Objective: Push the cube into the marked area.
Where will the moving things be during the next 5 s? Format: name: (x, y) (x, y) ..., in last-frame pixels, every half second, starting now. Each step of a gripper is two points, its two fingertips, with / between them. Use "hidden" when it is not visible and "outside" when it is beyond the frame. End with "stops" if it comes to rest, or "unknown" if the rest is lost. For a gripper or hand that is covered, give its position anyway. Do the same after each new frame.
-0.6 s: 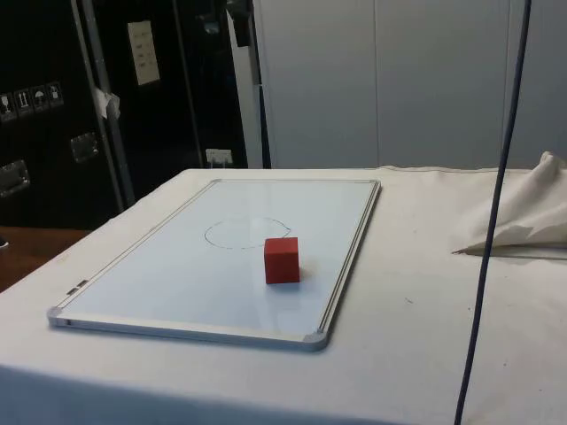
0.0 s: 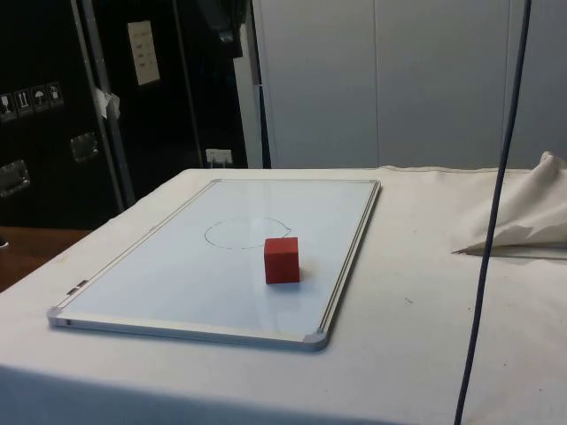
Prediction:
robot gripper: (234, 57)/(235, 55) (236, 72)/(237, 70) (237, 88)/(238, 86) (250, 127)/(251, 126) (269, 179)/(270, 177) (280, 230)/(281, 228) (276, 276)/(276, 273) (275, 282)/(276, 278) (276, 274)/(277, 271) (281, 267)/(281, 263) (288, 259)/(288, 257)

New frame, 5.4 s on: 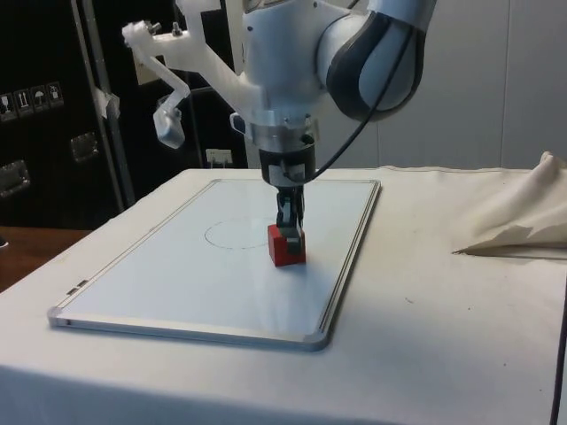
red cube: (286, 244) (284, 236) (281, 227) (276, 220) (266, 218) (258, 216) (247, 215) stops
robot gripper: (294, 252)/(293, 250) (294, 243)/(293, 240) (293, 234)/(292, 231) (292, 228)/(291, 226) (287, 223)/(285, 221) (281, 220)/(279, 218) (269, 216)/(267, 214) (262, 213)/(260, 211) (259, 207)/(258, 205) (257, 194)/(255, 192) (254, 182)/(252, 180)

